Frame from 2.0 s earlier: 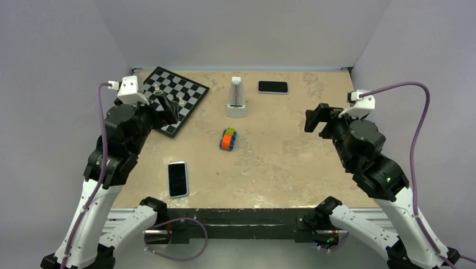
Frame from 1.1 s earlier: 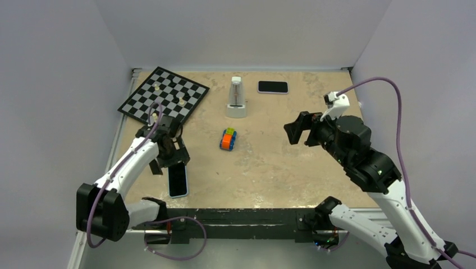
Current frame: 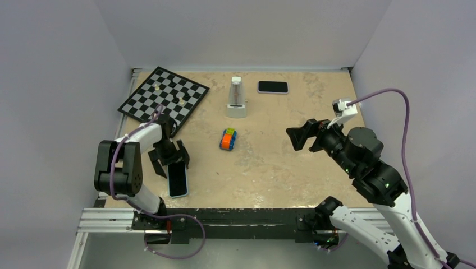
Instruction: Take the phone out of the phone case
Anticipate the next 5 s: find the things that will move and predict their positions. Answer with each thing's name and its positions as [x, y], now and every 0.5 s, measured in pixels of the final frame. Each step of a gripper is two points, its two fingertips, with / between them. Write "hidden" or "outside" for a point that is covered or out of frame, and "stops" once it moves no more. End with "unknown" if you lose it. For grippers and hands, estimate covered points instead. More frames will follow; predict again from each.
black smartphone: [178, 179] [182, 179] [185, 178] [187, 179] [188, 179] [195, 179] [199, 180] [203, 180] [209, 178] [220, 167] [219, 167]
light blue phone case: [178, 179] [182, 179] [185, 178] [187, 179] [188, 179] [195, 179] [199, 180] [203, 180] [209, 178] [220, 167] [219, 167]
robot's left gripper: [167, 177]/[186, 168] [173, 175]/[180, 171] [176, 175]/[195, 166] [176, 175]/[196, 168] [179, 174]/[196, 169] [187, 175]/[204, 166] [190, 180]/[208, 170] [192, 180]/[209, 171] [202, 181]/[216, 168] [219, 158]/[219, 158] [197, 161]/[211, 157]
robot's right gripper: [287, 128]/[310, 123] [290, 128]/[312, 124] [287, 128]/[310, 124] [288, 128]/[310, 124] [291, 129]/[312, 125] [294, 128]/[315, 125] [290, 129]/[311, 127] [291, 129]/[313, 129] [269, 140]/[289, 137] [239, 160]/[255, 152] [256, 154]/[273, 147]

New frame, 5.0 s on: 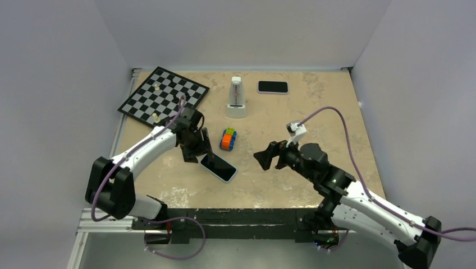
black smartphone: [219, 167] [219, 167] [226, 174] [228, 174] [228, 175] [228, 175] [227, 172] [227, 173] [226, 173] [224, 173] [225, 165]
light blue phone case: [219, 167] [219, 167] [226, 174] [228, 174] [228, 175] [228, 175] [227, 172] [227, 173] [226, 174] [224, 173] [225, 165]
robot's left gripper: [198, 161]/[212, 156] [200, 155]/[217, 151] [207, 179]/[222, 173] [209, 172]/[227, 175] [230, 163]/[239, 182] [232, 163]/[237, 182] [234, 157]/[240, 176] [229, 163]/[241, 177] [227, 163]/[239, 176] [226, 163]/[238, 175] [220, 153]/[236, 159]
robot's right gripper: [254, 154]/[271, 148] [265, 156]/[282, 150] [263, 156]/[281, 150] [271, 155]/[288, 150] [285, 150]/[302, 146] [290, 149]/[307, 146] [290, 148]/[307, 145] [287, 146]/[305, 144] [283, 145]/[301, 145] [286, 145]/[304, 145] [269, 154]/[288, 155]

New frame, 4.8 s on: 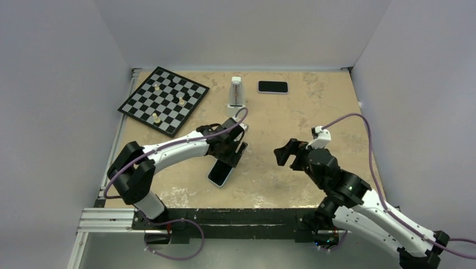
black smartphone: [222, 169] [230, 158] [244, 152] [252, 149] [267, 141] [267, 136] [265, 134] [262, 133] [259, 134] [249, 132] [243, 131]
light blue phone case: [222, 169] [230, 158] [244, 152] [252, 149] [267, 141] [267, 136] [265, 134] [262, 133] [259, 134] [249, 132] [243, 131]
robot's left gripper: [221, 156]/[235, 164] [222, 146]/[239, 148] [236, 142]/[252, 139] [243, 141]/[258, 136] [238, 132]/[255, 129] [240, 128]/[248, 125] [254, 128]/[258, 131] [257, 123]/[261, 125] [266, 124]/[266, 124] [247, 123]/[248, 123] [250, 120]/[250, 120]
robot's right gripper: [275, 150]/[295, 152] [254, 162]/[270, 156] [244, 161]/[257, 155] [247, 158]/[248, 158] [261, 151]/[262, 151] [263, 150]/[263, 149] [257, 147]/[257, 147] [256, 146]/[256, 146] [254, 148]/[254, 147] [257, 151]/[265, 145] [254, 159]/[256, 153]

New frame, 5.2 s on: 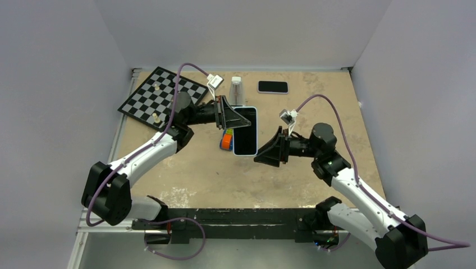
black smartphone: [245, 132] [244, 133] [239, 136] [236, 132] [237, 127] [238, 126] [237, 140] [237, 137] [236, 126] [251, 110] [251, 106]
light blue phone case: [245, 132] [244, 133] [239, 136] [236, 132] [237, 127] [238, 126] [237, 140] [237, 137] [236, 126] [251, 110] [251, 106]
robot's left gripper: [250, 122]/[250, 122] [250, 123]/[250, 123] [246, 130]/[246, 131] [245, 123]/[245, 123] [247, 119]/[247, 119] [245, 115]/[245, 116] [245, 131]/[246, 131] [245, 129]/[246, 129] [238, 112]/[238, 112] [251, 96]/[250, 95] [251, 92]/[251, 92]
robot's right gripper: [254, 159]/[255, 153] [252, 157]/[252, 155] [243, 165]/[243, 163] [239, 156]/[239, 153] [241, 148]/[242, 146] [246, 150]/[249, 146] [253, 143]/[259, 136] [251, 142]/[255, 137] [244, 141]/[250, 136] [246, 139]/[251, 135] [254, 137]/[257, 132]

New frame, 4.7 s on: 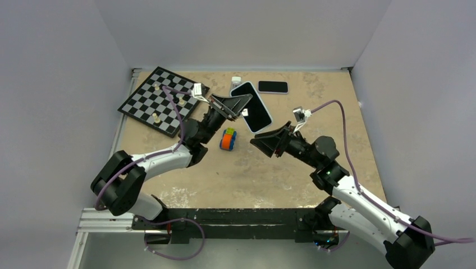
black smartphone: [251, 107] [251, 106] [252, 106] [252, 107] [252, 107] [250, 109] [247, 109] [246, 113] [244, 114] [244, 117] [243, 123]
light blue phone case: [251, 107] [251, 106] [252, 106] [252, 107] [252, 107] [250, 109] [247, 109] [246, 113] [244, 114] [244, 117] [243, 123]
robot's left gripper: [251, 95]/[251, 94] [251, 92]/[251, 92] [253, 93]/[252, 92] [253, 95]/[252, 94] [253, 95]/[253, 95] [250, 97]/[250, 96] [249, 101]/[249, 99] [250, 105]/[250, 103] [243, 102]/[243, 101] [248, 107]/[248, 107] [248, 112]/[248, 113]
robot's right gripper: [251, 140]/[255, 136] [253, 136]/[256, 131] [252, 132]/[256, 126] [249, 128]/[253, 123] [245, 131]/[249, 126] [243, 132]/[244, 130] [242, 131]/[245, 126] [251, 128]/[255, 125] [252, 153]/[258, 145] [254, 146]/[256, 138] [254, 152]/[254, 142]

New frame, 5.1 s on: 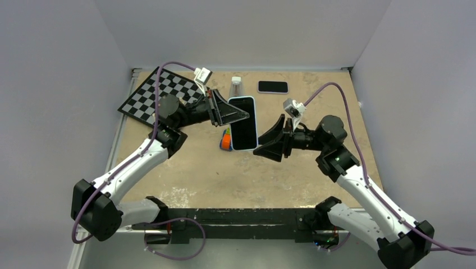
black smartphone: [243, 123] [242, 123] [240, 130] [236, 128] [236, 127] [235, 126] [232, 124] [232, 123] [235, 120] [232, 118] [231, 118]
light blue phone case: [243, 123] [242, 123] [240, 130] [236, 128] [236, 127] [235, 126] [233, 124] [232, 123] [235, 120] stops
robot's left gripper: [249, 113]/[249, 113] [248, 113]/[248, 113] [248, 121]/[247, 121] [240, 117]/[241, 118] [242, 117]/[242, 118] [244, 119]/[243, 120] [241, 116]/[240, 117] [243, 114]/[242, 114] [242, 111]/[242, 111] [237, 105]/[238, 105] [237, 106]/[237, 106]
robot's right gripper: [254, 151]/[254, 142] [252, 147]/[252, 147] [248, 139]/[248, 139] [250, 157]/[255, 138] [244, 156]/[244, 148] [242, 153]/[242, 152] [233, 150]/[233, 148] [236, 140]/[237, 138] [248, 148]/[263, 134] [246, 145]/[251, 139] [243, 140]/[245, 138]

